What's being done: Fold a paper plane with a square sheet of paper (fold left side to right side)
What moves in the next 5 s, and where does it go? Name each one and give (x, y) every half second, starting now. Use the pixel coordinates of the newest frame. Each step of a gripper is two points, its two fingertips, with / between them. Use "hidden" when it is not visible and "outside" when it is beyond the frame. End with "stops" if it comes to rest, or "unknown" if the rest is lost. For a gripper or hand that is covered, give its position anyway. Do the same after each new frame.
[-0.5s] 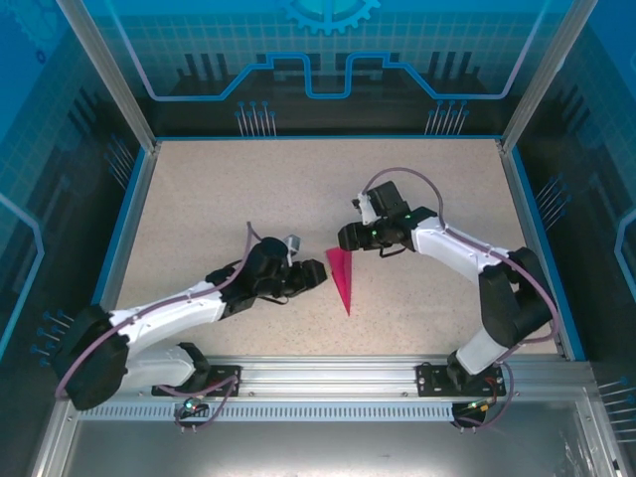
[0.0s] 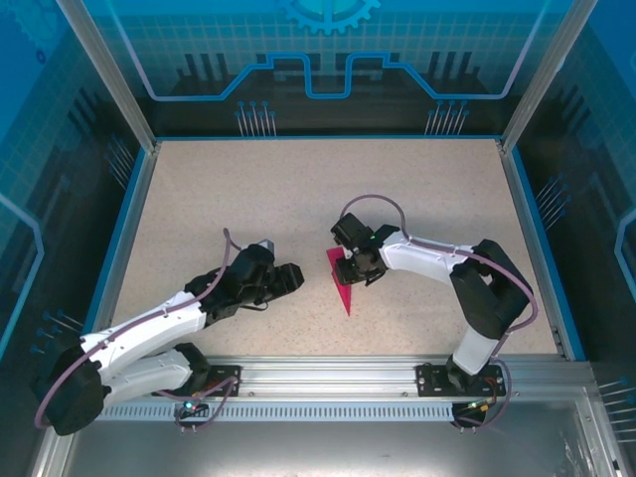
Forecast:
pink paper plane: (342, 273) (344, 275) (345, 276) (351, 275) (352, 274) (350, 271) (352, 235) (356, 212) stops
robot's left gripper: (283, 283)/(299, 276) (267, 283)/(287, 275) (263, 283)/(285, 275) (264, 282)/(287, 275) (265, 278)/(290, 269) (264, 277)/(290, 268) (264, 278)/(294, 271) (264, 279)/(295, 273) (262, 281)/(294, 276) (248, 262)/(280, 252) (202, 245)/(237, 237)
robot's right gripper: (344, 277)/(355, 274) (343, 268)/(343, 268) (354, 280)/(358, 280) (365, 275)/(379, 273) (348, 291)/(366, 285) (348, 291)/(356, 289) (351, 241)/(352, 241) (353, 223)/(355, 223) (353, 227)/(359, 227) (356, 214)/(374, 213) (427, 224)/(465, 227)

